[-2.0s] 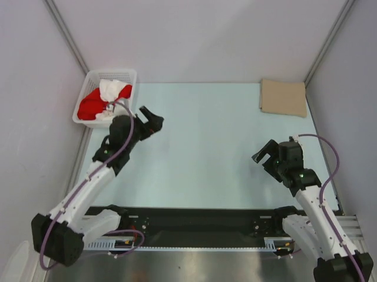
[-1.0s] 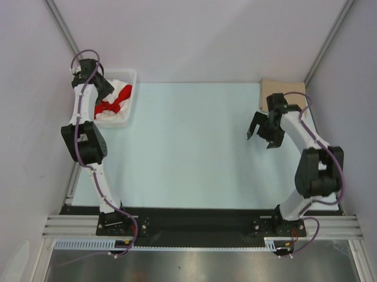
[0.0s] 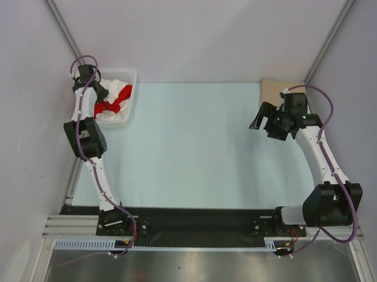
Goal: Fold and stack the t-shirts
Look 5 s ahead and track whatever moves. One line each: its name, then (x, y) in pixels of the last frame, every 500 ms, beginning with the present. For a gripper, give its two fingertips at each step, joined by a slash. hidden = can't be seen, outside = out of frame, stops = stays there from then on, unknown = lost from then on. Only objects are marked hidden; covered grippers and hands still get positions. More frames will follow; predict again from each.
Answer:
white t-shirt with black print: (111, 98) (112, 98) (125, 89) (165, 57) (183, 85) (195, 131) (203, 160) stops
red t-shirt: (100, 103) (103, 102) (116, 105) (134, 118) (138, 122) (138, 122) (136, 120) (131, 114) (126, 109) (122, 108) (106, 108)
white plastic basket: (106, 98) (106, 98) (114, 100) (128, 101) (131, 101) (131, 101) (132, 101) (135, 101) (134, 100) (126, 99) (107, 99)
robot's left gripper: (103, 100)/(106, 97) (108, 87)/(108, 87) (143, 59)/(143, 59) outside (201, 92)/(203, 91) (164, 123)/(167, 122) (142, 133)/(156, 129) (138, 105)/(138, 105) (131, 111)/(149, 107) (136, 115)/(150, 115) (116, 115)/(134, 112)
robot's right gripper: (250, 127)/(267, 135) (251, 129)/(268, 137) (243, 132)/(261, 138) (241, 135)/(257, 141) (244, 137)/(262, 143) (248, 141)/(266, 149) (249, 141)/(268, 149) (246, 140)/(263, 149) (211, 150)/(229, 152) (205, 150)/(223, 151) (194, 164)/(212, 160)

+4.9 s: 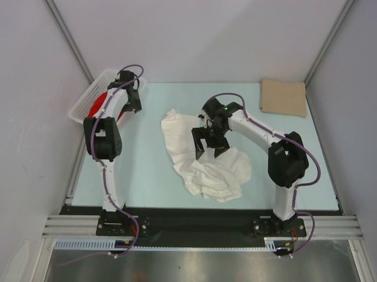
white t-shirt with black print: (203, 160) (203, 160) (203, 160) (202, 157) (196, 145) (170, 138) (186, 127) (190, 125) (178, 139) (204, 163) (215, 176)
robot's left gripper: (119, 115)/(135, 112) (152, 118)/(172, 119) (170, 176)/(187, 177) (185, 175)/(187, 175) (172, 120)/(172, 120) (122, 96)/(122, 96) (160, 81)/(160, 81) (155, 86)/(155, 86) (134, 88)/(134, 88) (174, 107)/(174, 107) (169, 111)/(187, 114)
robot's right gripper: (197, 159)/(214, 157) (211, 171)/(230, 168) (221, 196)/(237, 196) (224, 191)/(227, 191) (221, 157)/(221, 157) (213, 143)/(213, 143) (236, 116)/(236, 116) (241, 110)/(241, 110) (234, 120)/(234, 120) (256, 121)/(256, 121) (269, 135)/(281, 142)

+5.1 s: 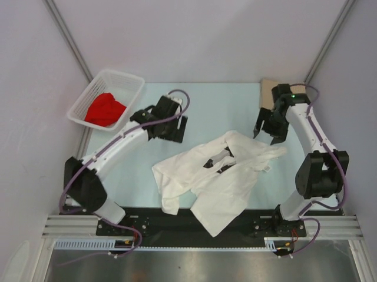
white t-shirt with black print: (216, 177) (216, 177) (213, 174) (208, 170) (207, 172) (206, 171) (207, 167) (213, 152) stops
robot's left gripper: (165, 135)/(182, 139) (179, 177)/(191, 184) (179, 172)/(179, 172) (142, 79)/(165, 79) (157, 158)/(176, 166) (181, 175)/(194, 186) (187, 168)/(187, 168) (170, 121)/(183, 127) (198, 160)/(199, 161) (193, 173)/(198, 176) (194, 173)/(198, 175)
robot's right gripper: (256, 138)/(272, 144) (231, 168)/(242, 171) (231, 169)/(242, 172) (233, 166)/(244, 170) (228, 168)/(242, 174) (222, 166)/(232, 170) (230, 164)/(230, 164) (235, 130)/(242, 132) (237, 172)/(241, 172) (235, 182)/(239, 183) (226, 186)/(231, 187)

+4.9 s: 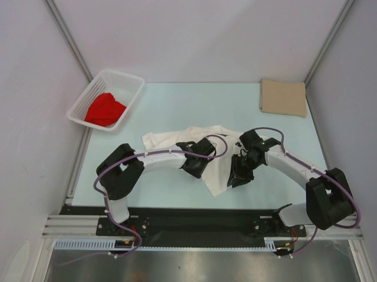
robot's left gripper: (194, 173)/(198, 175) (192, 170)/(197, 174) (175, 172)/(182, 175) (173, 168)/(181, 170) (176, 172)/(182, 174) (179, 173)/(184, 175) (179, 173)/(179, 173) (180, 168)/(180, 168) stops
robot's right gripper: (228, 185)/(232, 186) (215, 193)/(222, 194) (223, 183)/(232, 186) (231, 176)/(242, 177) (215, 184)/(226, 187) (211, 185)/(221, 188) (209, 187)/(218, 190) (210, 191)/(220, 196) (212, 191)/(221, 195) (224, 184)/(231, 187) (229, 185)/(232, 186)

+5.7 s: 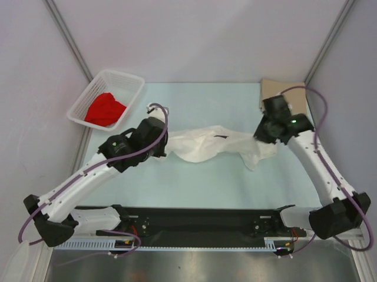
white t-shirt with black print: (213, 145) (216, 143) (203, 143) (200, 153) (216, 182) (217, 175) (218, 169) (219, 162) (220, 165) stops
robot's left gripper: (162, 145)/(162, 145) (130, 123)/(130, 123) (86, 96)/(86, 96) (53, 108)/(53, 108) (154, 105)/(154, 105) (162, 104)/(162, 104) (157, 105)/(157, 105) (149, 114)/(149, 114) (151, 134)/(151, 134) (149, 137)/(149, 137) (149, 124)/(149, 124)
robot's right gripper: (257, 138)/(257, 138) (301, 101)/(301, 101) (314, 73)/(314, 73) (370, 108)/(370, 108) (281, 89)/(281, 89) (271, 90)/(271, 90) (267, 99)/(267, 99) (280, 113)/(280, 113) (282, 129)/(282, 129) (285, 141)/(285, 141) (286, 136)/(286, 136)

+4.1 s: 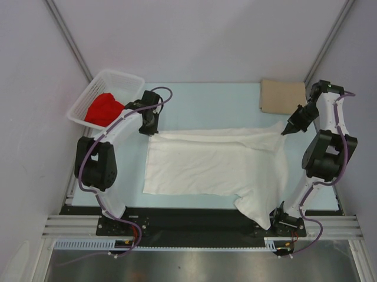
white t-shirt with black print: (220, 166) (220, 167) (219, 166) (219, 163) (219, 165) (219, 167) (219, 166) (219, 160) (218, 156) (219, 161) (219, 166)
robot's left gripper: (151, 135)/(151, 135) (149, 137)/(149, 137) (149, 121)/(149, 121) (151, 112)/(151, 112) (148, 137)/(148, 137) (148, 141)/(148, 141) (150, 135)/(150, 135) (155, 111)/(155, 111) (152, 104)/(152, 104) (152, 115)/(152, 115) (148, 131)/(148, 131)
robot's right gripper: (283, 134)/(283, 134) (284, 143)/(284, 143) (286, 136)/(286, 136) (285, 126)/(285, 126) (279, 145)/(279, 145) (279, 147)/(279, 147) (278, 144)/(278, 144) (277, 115)/(277, 115) (277, 102)/(277, 102) (276, 119)/(276, 119) (277, 137)/(277, 137)

